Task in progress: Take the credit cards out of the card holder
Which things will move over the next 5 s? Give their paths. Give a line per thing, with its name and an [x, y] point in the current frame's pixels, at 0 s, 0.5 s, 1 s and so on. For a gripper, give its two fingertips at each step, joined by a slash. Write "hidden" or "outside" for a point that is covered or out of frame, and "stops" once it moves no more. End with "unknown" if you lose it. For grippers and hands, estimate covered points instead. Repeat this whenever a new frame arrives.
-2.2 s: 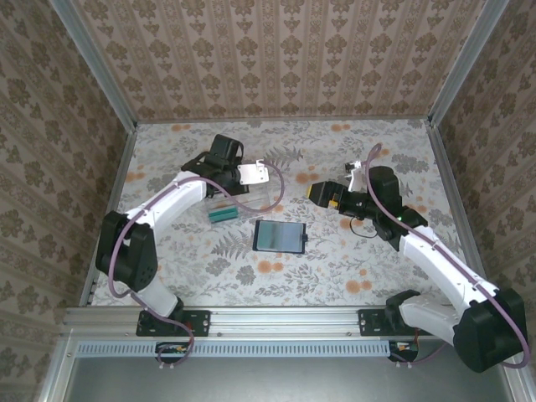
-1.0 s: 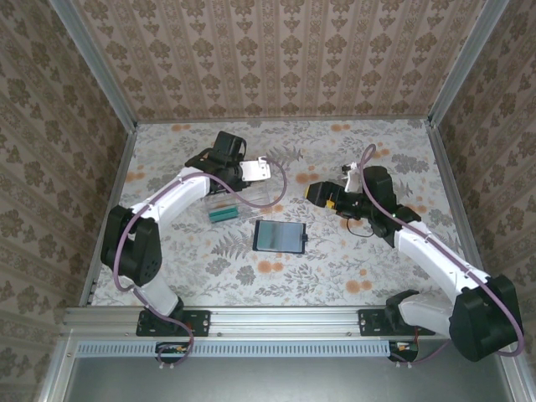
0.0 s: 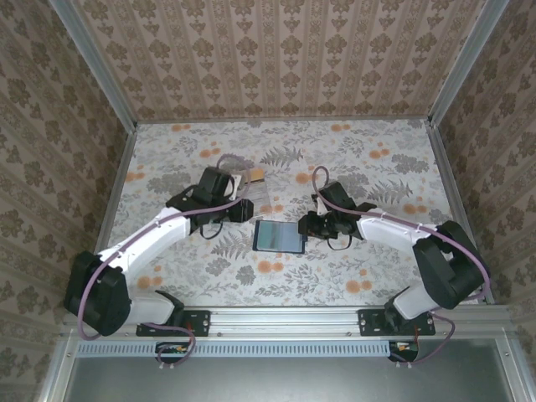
robot's left gripper: [243, 209]/[251, 209] [260, 232]/[265, 231] [257, 238]/[262, 236] [260, 240]/[268, 238] [274, 235]/[281, 233] [285, 235]/[293, 233] [261, 230]/[261, 230] [259, 238]/[259, 238] stops
robot's right gripper: [299, 230]/[306, 231] [298, 240]/[303, 241] [298, 240]/[302, 241] [297, 239]/[302, 240] [297, 239]/[302, 240] [300, 224]/[308, 226] [287, 229]/[291, 231] [275, 235]/[278, 236] [276, 237]/[277, 238] [279, 237]/[280, 237] [277, 235]/[281, 237]

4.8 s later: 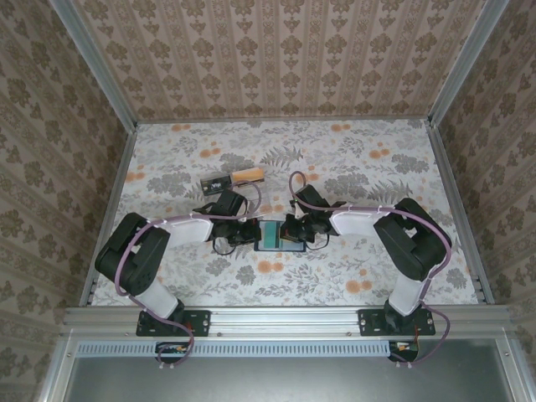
teal credit card: [271, 234] [269, 234] [286, 232] [288, 220] [284, 209] [282, 204] [282, 202] [269, 205] [236, 211] [220, 215] hidden
robot's left gripper: [259, 238]/[259, 238] [259, 238]/[259, 238] [259, 238]/[259, 238] [255, 220]/[264, 217] [267, 204]/[271, 200] [271, 204]/[273, 201] [274, 198]/[274, 198] [262, 200]/[262, 200] [229, 205]/[229, 205] [215, 212]/[215, 213] [226, 214]/[226, 214]
robot's right gripper: [281, 237]/[282, 237] [279, 236]/[279, 236] [294, 233]/[294, 233] [298, 223]/[298, 223] [291, 210]/[291, 210] [289, 206]/[290, 206] [291, 205]/[291, 205] [292, 200]/[305, 207] [299, 198]/[318, 206] [302, 201]/[322, 209] [303, 203]/[323, 211]

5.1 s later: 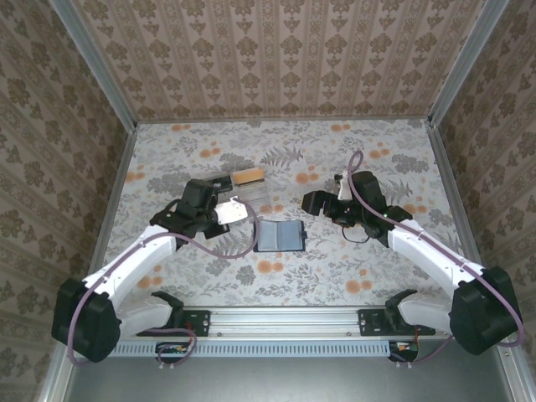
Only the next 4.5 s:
robot's left gripper: [227, 214]/[227, 214] [228, 211]/[228, 212] [228, 213]/[228, 213] [227, 210]/[228, 216] [225, 208]/[227, 216] [200, 183]/[226, 205] [140, 214]/[173, 207] [147, 204]/[177, 198] [160, 192]/[189, 191] [161, 191]/[190, 189]
robot's right gripper: [302, 203]/[323, 212] [302, 204]/[323, 212] [302, 204]/[323, 212] [302, 204]/[323, 212] [302, 203]/[323, 212] [313, 197]/[337, 204] [354, 180]/[387, 182] [370, 182]/[401, 186] [361, 185]/[390, 187] [360, 183]/[390, 184]

